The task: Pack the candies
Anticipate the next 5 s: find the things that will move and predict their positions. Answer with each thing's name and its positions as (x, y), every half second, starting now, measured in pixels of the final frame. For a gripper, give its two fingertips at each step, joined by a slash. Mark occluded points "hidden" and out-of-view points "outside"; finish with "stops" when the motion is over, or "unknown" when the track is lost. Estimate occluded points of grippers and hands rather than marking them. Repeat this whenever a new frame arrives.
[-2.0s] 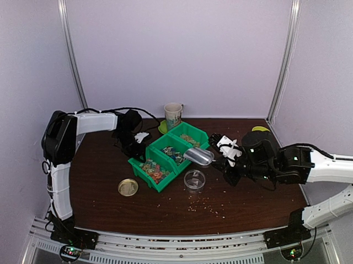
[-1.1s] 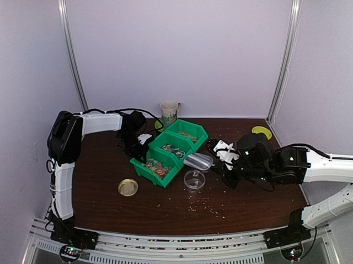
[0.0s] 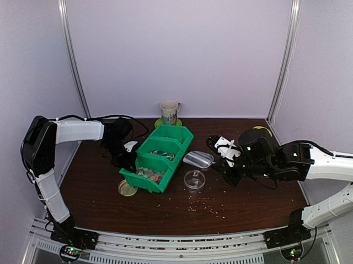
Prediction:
green three-compartment bin: (157, 158) (142, 157) (128, 158) (114, 161) (112, 162) (120, 161) (128, 161) (133, 158) (130, 146) (132, 144) (133, 156)
metal scoop: (202, 161) (201, 162) (200, 163) (199, 164) (198, 164) (197, 163) (197, 160) (197, 155) (189, 144) (196, 139) (194, 143)
gold jar lid: (128, 188) (128, 188) (128, 188) (128, 188) (133, 188) (140, 188) (149, 189) (154, 190) stops
robot's left gripper: (134, 171)/(135, 171) (124, 171)/(125, 171) (101, 173)/(103, 173) (87, 179)/(89, 179) (85, 178)/(87, 178) (95, 178)/(96, 178) (110, 178)/(112, 179) (110, 174)/(112, 174) (106, 164)/(107, 164) (108, 161)/(110, 161) (109, 172)/(110, 172)
robot's right gripper: (213, 166)/(214, 164) (211, 167)/(212, 166) (210, 168)/(212, 166) (210, 169)/(211, 167) (209, 169)/(210, 168) (209, 169)/(210, 168) (207, 164)/(208, 163) (208, 161)/(209, 160) (198, 144)/(199, 142) (206, 147)/(207, 145) (209, 148)/(210, 146)

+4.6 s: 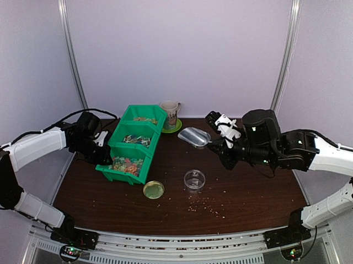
green three-compartment bin: (133, 144) (132, 160) (122, 165) (126, 167) (140, 168) (146, 168) (149, 161) (145, 159) (136, 163) (137, 166) (137, 168)
metal scoop: (199, 139) (193, 144) (189, 151) (194, 150) (199, 148) (197, 151) (195, 148) (190, 147) (170, 165) (159, 177) (148, 187)
gold jar lid: (154, 190) (154, 190) (154, 190) (154, 190) (164, 191) (170, 193) stops
robot's left gripper: (110, 162)/(112, 162) (110, 178)/(112, 178) (99, 182)/(101, 182) (104, 183)/(105, 183) (118, 185)/(119, 186) (124, 184)/(126, 185) (129, 184)/(130, 184) (126, 181)/(127, 181) (115, 180)/(117, 180) (115, 182)/(117, 182) (115, 183)/(116, 183)
robot's right gripper: (209, 145)/(210, 144) (204, 149)/(206, 148) (200, 155)/(201, 153) (206, 155)/(207, 154) (210, 154)/(211, 152) (209, 157)/(210, 155) (207, 154)/(208, 152) (203, 152)/(204, 150) (181, 166)/(182, 164) (164, 181)/(165, 179) (161, 185)/(162, 183)

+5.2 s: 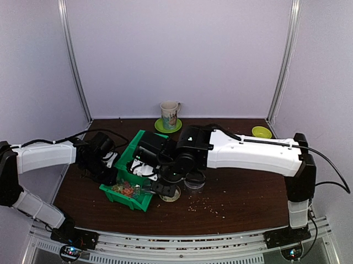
green three-compartment bin: (136, 169) (137, 167) (136, 166) (135, 167) (133, 167) (136, 164) (139, 161) (140, 162) stops
metal scoop: (145, 189) (135, 188) (130, 188) (128, 187) (125, 187) (124, 183) (126, 181) (130, 181) (133, 182) (137, 181) (142, 180)
robot's left gripper: (114, 183)/(115, 183) (114, 177)/(115, 177) (113, 178)/(115, 179) (111, 180)/(113, 181) (108, 178)/(110, 179) (108, 178)/(110, 178) (115, 175)/(116, 175) (114, 177)/(116, 177) (116, 176)/(117, 176) stops
robot's right gripper: (159, 185)/(159, 183) (151, 185)/(152, 183) (146, 189)/(147, 187) (141, 191)/(142, 189) (139, 191)/(140, 190) (140, 191)/(141, 189) (134, 183)/(135, 182) (137, 186)/(138, 185) (141, 186)/(142, 185) (145, 185)/(146, 183) (151, 185)/(152, 184)

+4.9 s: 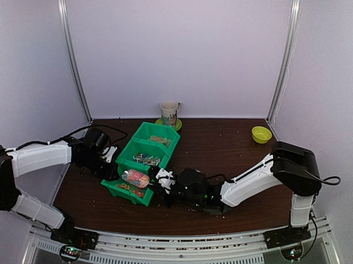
metal scoop: (140, 180) (148, 180) (170, 160) (198, 162) (210, 173) (211, 177) (210, 178) (210, 180) (210, 180) (210, 180) (189, 179)
robot's right gripper: (150, 186)/(151, 184) (159, 186)/(160, 185) (180, 169)/(181, 168) (207, 168)/(208, 166) (218, 181)/(219, 180) (219, 184)/(220, 183) (218, 183)/(219, 182) (218, 184)/(219, 183) (217, 184)/(218, 183) (218, 183)/(219, 181) (201, 177)/(202, 175)

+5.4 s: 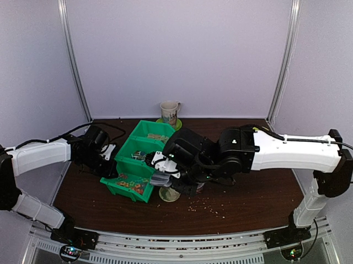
green three-compartment bin: (141, 161) (145, 147) (141, 157) (141, 163) (140, 168) (141, 169) (141, 168) (143, 168) (144, 168) stops
metal scoop: (164, 179) (177, 144) (167, 162) (157, 183) (144, 191) (133, 191) (131, 189) (131, 187) (132, 185) (136, 186) (142, 186)
robot's left gripper: (116, 175)/(117, 175) (125, 171)/(126, 171) (121, 174)/(122, 174) (118, 177)/(119, 177) (117, 180)/(119, 180) (116, 181)/(117, 181) (117, 178)/(118, 179) (119, 179)/(121, 179) stops
robot's right gripper: (173, 179)/(174, 177) (188, 151)/(189, 150) (180, 164)/(181, 162) (165, 181)/(166, 179) (156, 190)/(156, 188) (148, 194)/(149, 192) (147, 193)/(148, 192) (139, 186)/(140, 185) (140, 187)/(141, 186) (146, 189)/(147, 188) (154, 191)/(154, 190)

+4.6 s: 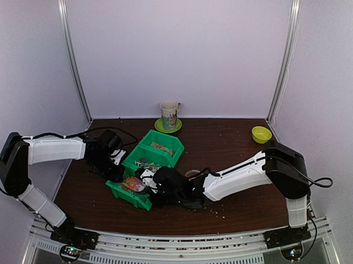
metal scoop: (137, 186) (142, 185) (148, 183) (150, 179) (162, 171) (187, 166) (203, 175) (209, 179) (211, 180) (212, 182) (213, 182)
robot's right gripper: (147, 190)/(148, 188) (154, 191)/(155, 189) (159, 189)/(159, 188) (161, 186)/(162, 185) (166, 177)/(167, 176) (196, 173)/(197, 171) (213, 184)/(214, 183) (215, 186)/(216, 185) (218, 186)/(219, 185) (220, 187)/(221, 185) (221, 187)/(222, 186)

